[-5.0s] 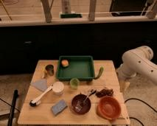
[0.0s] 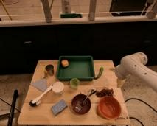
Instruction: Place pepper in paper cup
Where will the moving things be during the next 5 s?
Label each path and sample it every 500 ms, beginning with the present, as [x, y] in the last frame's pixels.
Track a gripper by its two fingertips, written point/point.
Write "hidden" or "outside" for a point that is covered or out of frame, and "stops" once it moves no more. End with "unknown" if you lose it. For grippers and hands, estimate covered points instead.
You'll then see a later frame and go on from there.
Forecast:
robot's right gripper: [118, 87]/[111, 71] [118, 85]/[110, 70] [117, 84]/[109, 69] [116, 83]/[109, 69] [116, 82]/[108, 68] [115, 81]/[108, 68] [113, 81]/[106, 68] [110, 79]/[102, 67] [107, 79]/[98, 68] [104, 80]/[97, 72] [102, 76]/[100, 75]

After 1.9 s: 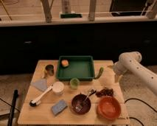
green pepper: [100, 73] [100, 73] [100, 73] [100, 73] [100, 73] [100, 73] [100, 73] [98, 73] [95, 74] [92, 74] [90, 75]
robot's right gripper: [116, 82]/[108, 68] [115, 81]/[108, 68] [114, 81]/[107, 68] [111, 80]/[103, 67] [108, 79]/[99, 67] [105, 80]/[97, 71] [103, 77]/[100, 75] [103, 74]/[103, 74] [106, 72]/[106, 72] [105, 72]/[104, 71] [104, 72]/[103, 71]

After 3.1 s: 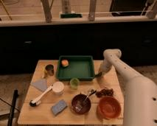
green pepper: [100, 73] [97, 73] [95, 74] [92, 74] [89, 75] [87, 75] [84, 76] [81, 76] [79, 76] [76, 77] [73, 77]
robot's right gripper: [102, 76]/[100, 75] [104, 74]/[103, 73] [107, 72]/[106, 71] [104, 71]/[104, 71] [102, 72]/[101, 71] [98, 72]/[98, 72] [94, 73]/[93, 72] [88, 74]/[88, 73] [83, 75]/[82, 74] [78, 75]/[77, 75] [74, 76]/[73, 76]

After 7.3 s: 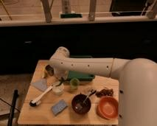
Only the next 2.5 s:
green pepper: [61, 81] [59, 84] [56, 86] [56, 87] stops
robot's right gripper: [62, 80]/[61, 80] [61, 82]/[60, 82] [58, 85]/[57, 85] [56, 87]/[55, 87] stops

